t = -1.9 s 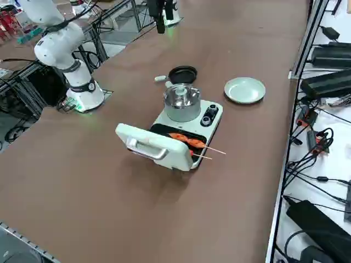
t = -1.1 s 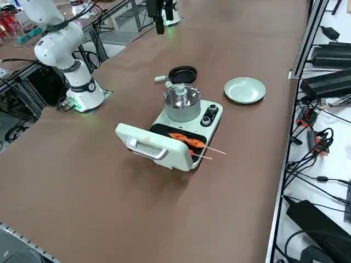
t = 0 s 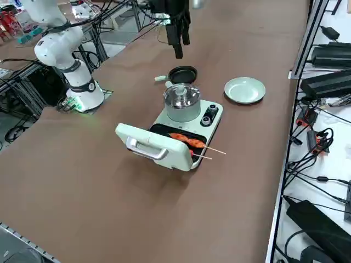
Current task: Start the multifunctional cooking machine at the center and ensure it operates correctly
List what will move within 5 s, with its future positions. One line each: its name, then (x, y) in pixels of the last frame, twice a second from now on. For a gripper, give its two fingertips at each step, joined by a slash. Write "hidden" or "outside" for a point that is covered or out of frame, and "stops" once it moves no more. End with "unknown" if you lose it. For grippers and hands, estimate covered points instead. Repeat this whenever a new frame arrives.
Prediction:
gripper: (180, 58)/(187, 45) (189, 69)/(195, 56) (199, 73)/(202, 61) (209, 84)/(208, 72) (213, 95)/(211, 83) (217, 101)/(212, 88) (219, 108)/(213, 95) (217, 113)/(211, 101) (217, 111)/(211, 100) (216, 112)/(211, 102) (215, 114)/(210, 105)

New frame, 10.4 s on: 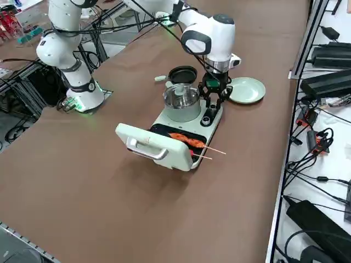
gripper: (217, 108)/(209, 107) (217, 108)/(209, 107) (217, 108)/(209, 107) (218, 107)/(209, 106) (227, 102)/(208, 99) (225, 98)/(206, 92) (217, 85)/(202, 73) (213, 71)/(204, 58) (196, 57)/(194, 43) (183, 44)/(186, 30) (173, 36)/(182, 23)

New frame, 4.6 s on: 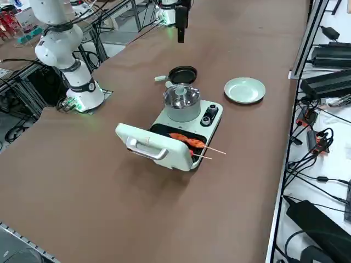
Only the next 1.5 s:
gripper: (180, 41)/(185, 27) (171, 36)/(180, 23) (169, 32)/(179, 19) (168, 27)/(179, 15)

